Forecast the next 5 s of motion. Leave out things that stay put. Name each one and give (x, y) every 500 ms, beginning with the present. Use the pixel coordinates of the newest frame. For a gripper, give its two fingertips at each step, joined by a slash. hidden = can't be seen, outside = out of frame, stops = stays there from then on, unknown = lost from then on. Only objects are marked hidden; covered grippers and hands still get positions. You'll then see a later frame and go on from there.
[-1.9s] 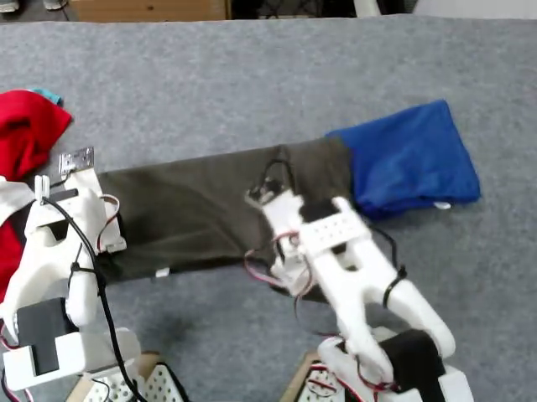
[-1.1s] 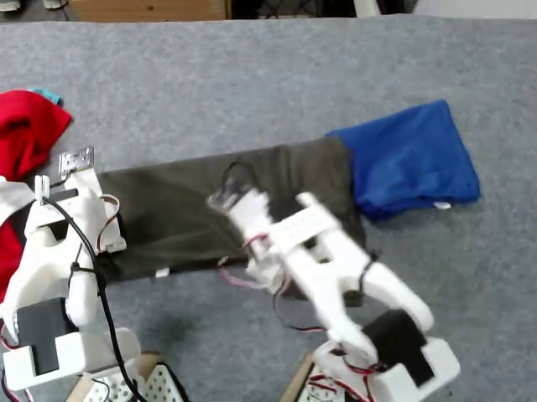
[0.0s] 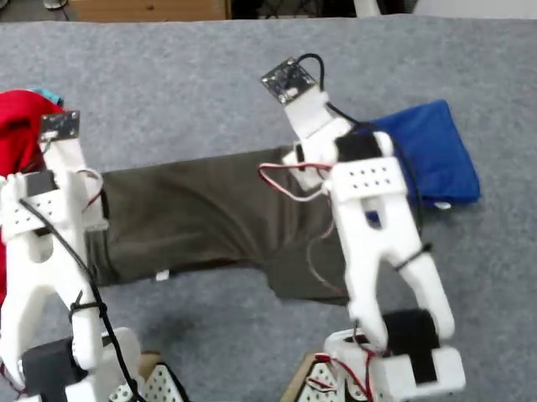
left gripper: (101, 224)/(89, 227) (108, 214)/(96, 217) (115, 204)/(104, 207) (122, 194)/(112, 197) (115, 193)/(105, 195) (122, 198)/(111, 201) (130, 237)/(119, 239) (131, 241)/(120, 244) stops
right gripper: (327, 177)/(336, 171) (325, 180)/(335, 174) (323, 182)/(333, 178) (321, 185)/(331, 181) (328, 196)/(337, 192) (336, 193)/(344, 187) (335, 253)/(340, 241) (319, 291)/(321, 269) (318, 279)/(320, 264) (317, 267)/(320, 259) (307, 216)/(309, 208)

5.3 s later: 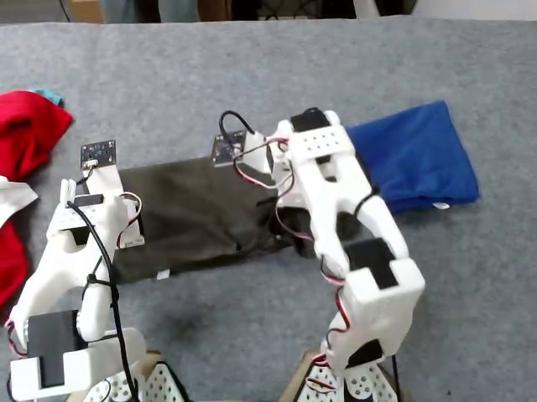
olive green shirt: (228, 207) (228, 206) (227, 206) (226, 205) (224, 205) (224, 205) (224, 205) (224, 205) (224, 205) (223, 205) (216, 206)
left gripper: (131, 241)/(120, 244) (131, 241)/(120, 244) (131, 241)/(120, 244) (131, 241)/(120, 244) (131, 241)/(120, 244) (131, 241)/(120, 244) (131, 241)/(120, 244) (128, 239)/(111, 243) (122, 235)/(97, 241) (115, 231)/(85, 238) (100, 225)/(80, 231)
right gripper: (301, 186)/(302, 178) (297, 180)/(299, 166) (310, 180)/(312, 159) (313, 229)/(314, 202) (321, 206)/(323, 191) (324, 174)/(327, 163) (326, 189)/(329, 178) (330, 198)/(334, 182) (334, 195)/(341, 172) (337, 193)/(345, 164) (334, 193)/(343, 165)

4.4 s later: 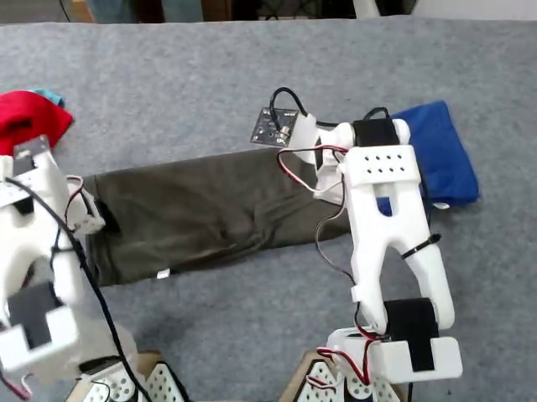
olive green shirt: (224, 205) (218, 206) (211, 207) (195, 208) (177, 209) (191, 209) (216, 207) (236, 205) (241, 205) stops
left gripper: (118, 232)/(86, 240) (103, 226)/(81, 232) (88, 221)/(77, 225) (68, 218)/(60, 221) (50, 216)/(42, 219) (90, 201)/(82, 203) (172, 188)/(164, 189) (249, 191)/(241, 189) (262, 182)/(247, 179) (202, 161)/(177, 165) (118, 182)/(96, 201)
right gripper: (337, 193)/(346, 164) (334, 193)/(344, 164) (332, 193)/(342, 165) (355, 170)/(367, 147) (408, 140)/(423, 123) (491, 149)/(505, 132) (523, 153)/(535, 137) (526, 152)/(535, 137) (500, 153)/(513, 137) (397, 174)/(414, 157) (237, 223)/(251, 203)

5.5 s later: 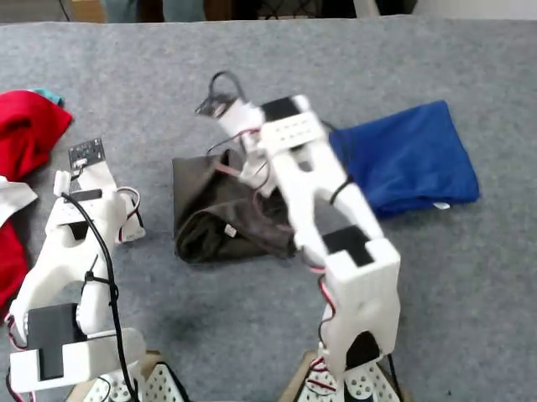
left gripper: (143, 230)/(123, 240) (143, 232)/(124, 240) (143, 232)/(124, 240) (145, 229)/(125, 238) (150, 213)/(130, 223) (183, 209)/(164, 214) (211, 218)/(194, 217) (205, 235)/(191, 233) (199, 251)/(188, 249) (195, 243)/(185, 241) (192, 218)/(182, 217)
right gripper: (268, 188)/(276, 182) (294, 151)/(304, 141) (254, 184)/(265, 171) (285, 223)/(294, 213) (306, 210)/(314, 201) (314, 224)/(322, 215) (314, 232)/(323, 225) (315, 208)/(324, 201) (317, 183)/(326, 177) (320, 187)/(328, 181) (323, 209)/(332, 204)

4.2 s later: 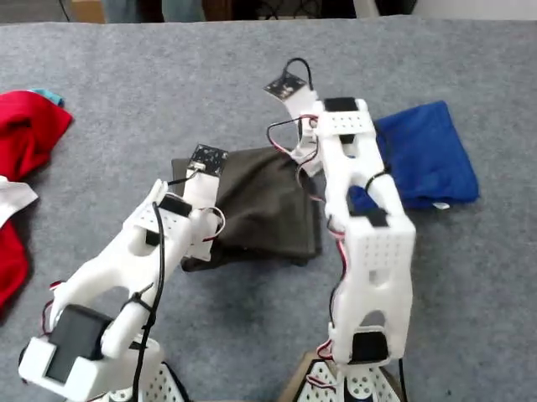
olive green shirt: (247, 207) (247, 207) (247, 207) (247, 207) (247, 207) (247, 207) (247, 207) (247, 207) (245, 206) (244, 203) (256, 185)
left gripper: (196, 258)/(186, 255) (194, 233)/(184, 231) (191, 208)/(181, 207) (189, 188)/(179, 188) (189, 188)/(179, 187) (183, 207)/(170, 205) (169, 224)/(152, 226) stops
right gripper: (318, 173)/(326, 168) (321, 196)/(330, 190) (324, 218)/(333, 213) (323, 245)/(332, 240) (341, 234)/(350, 229) (353, 260)/(364, 253) (289, 250)/(315, 247) (274, 234)/(307, 231) (282, 228)/(295, 227) (290, 223)/(299, 222) (305, 186)/(313, 184)

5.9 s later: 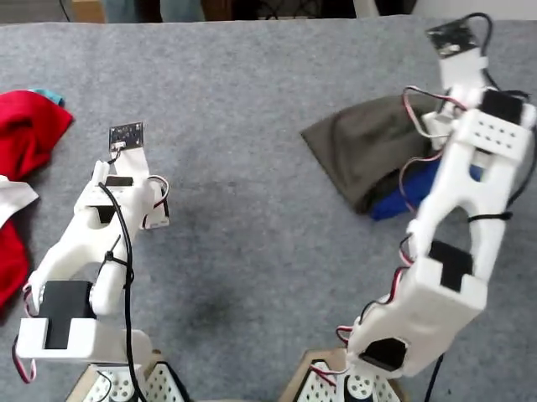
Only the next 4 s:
olive green shirt: (382, 147) (399, 149) (404, 150) (406, 152) (406, 155) stops
right gripper: (447, 145)/(456, 142) (470, 162)/(478, 159) (474, 165)/(485, 161) (473, 164)/(488, 160) (434, 178)/(452, 177) (443, 174)/(460, 173) (447, 179)/(462, 179) (447, 190)/(461, 190) (447, 201)/(460, 202)

